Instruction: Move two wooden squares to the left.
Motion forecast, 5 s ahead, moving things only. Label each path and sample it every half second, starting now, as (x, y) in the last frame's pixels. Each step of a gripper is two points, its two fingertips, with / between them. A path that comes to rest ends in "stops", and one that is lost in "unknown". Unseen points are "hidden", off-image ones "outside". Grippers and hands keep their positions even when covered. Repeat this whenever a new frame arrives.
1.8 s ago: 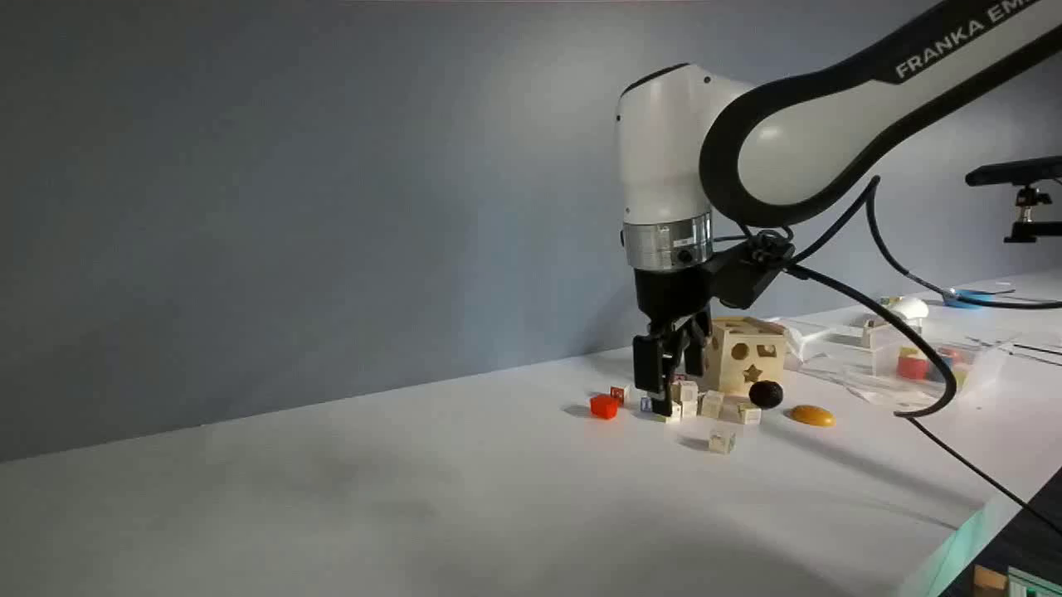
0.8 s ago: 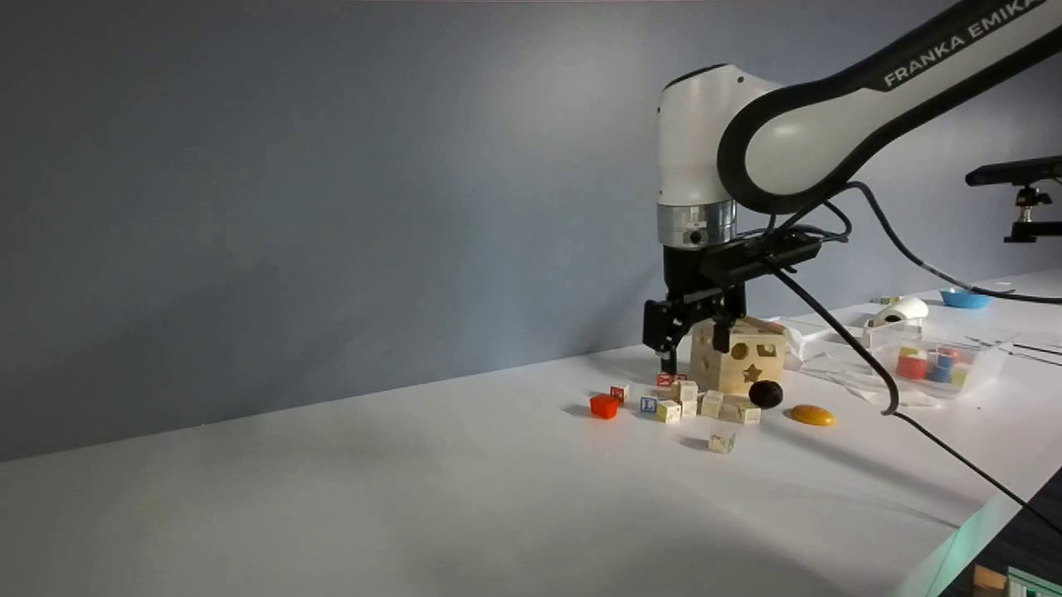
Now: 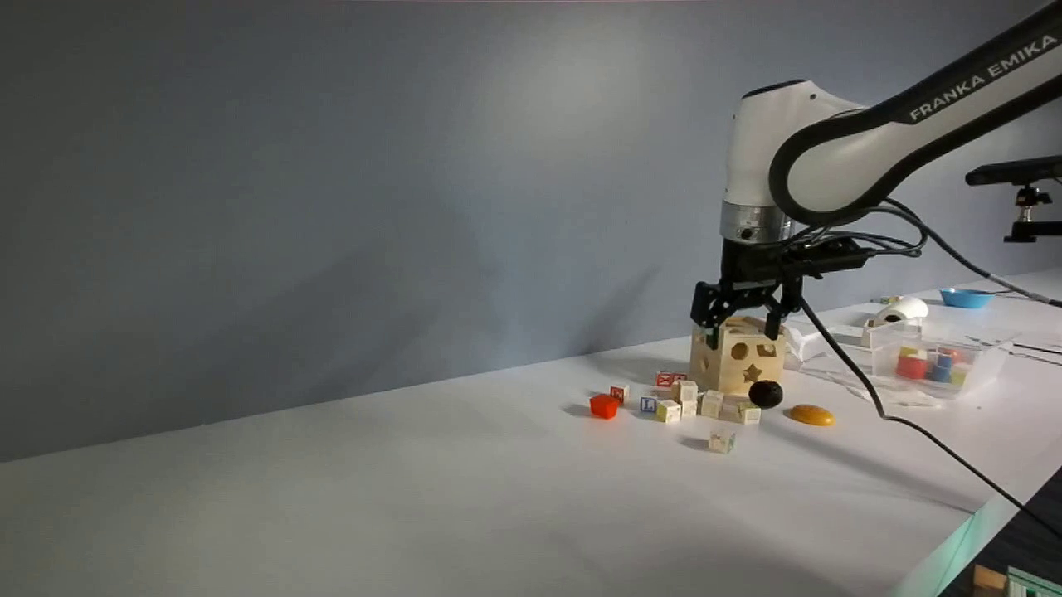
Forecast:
gripper: (768, 337)/(714, 345) (775, 342)/(724, 354) (766, 356)/(720, 371) (762, 356)/(718, 371) (755, 355)/(711, 368) (742, 362)/(698, 369) (729, 374)/(685, 377) (715, 380)/(671, 382) (698, 391)/(674, 391) (675, 381)/(659, 382) (688, 400)/(672, 405)

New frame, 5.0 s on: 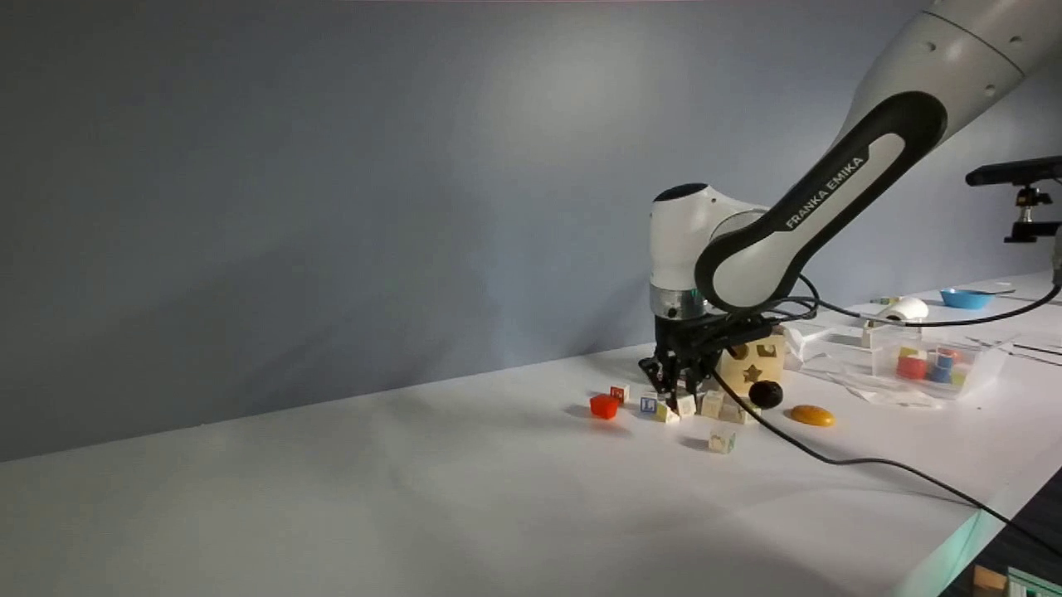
wooden letter block: (682, 405) (706, 410) (694, 418) (687, 421) stops
gripper: (688, 400)/(672, 405) (713, 402)/(698, 412) (694, 409)/(681, 420) (684, 410)/(668, 427) (688, 396)/(658, 432) (684, 395)/(649, 428) (700, 357)/(655, 372) (739, 363)/(697, 360) (756, 374)/(717, 362) (748, 376)/(709, 367) (733, 398)/(695, 393)

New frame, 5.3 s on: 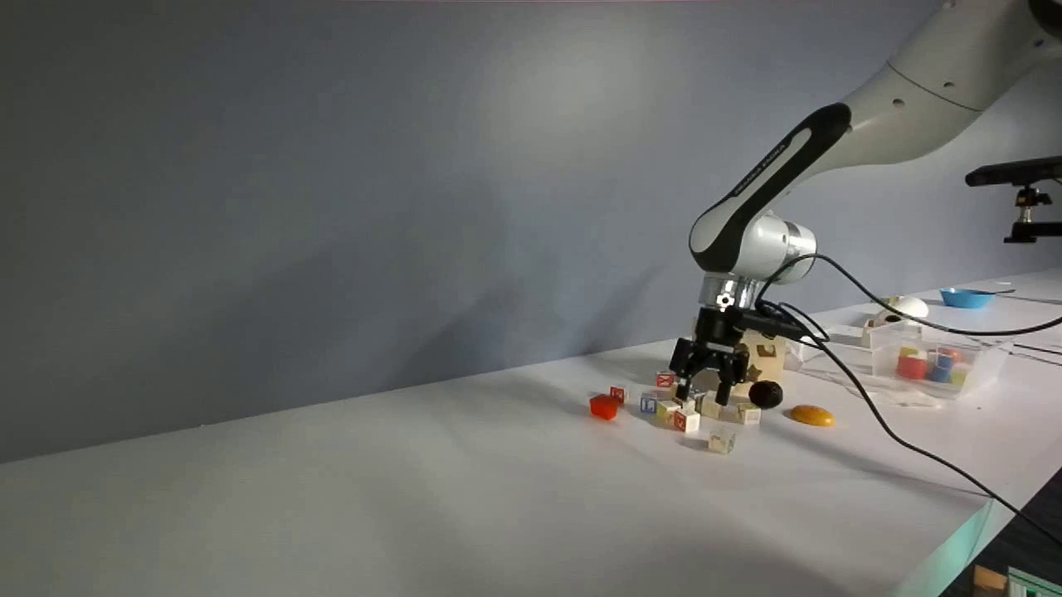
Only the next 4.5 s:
gripper: (721, 404)/(685, 400) (703, 415)/(681, 413) (693, 417)/(680, 417) (696, 411)/(683, 416) (696, 403)/(684, 414) (706, 418)/(694, 433) (709, 413)/(691, 439) (700, 405)/(673, 444) (690, 389)/(650, 416) (724, 369)/(673, 376)

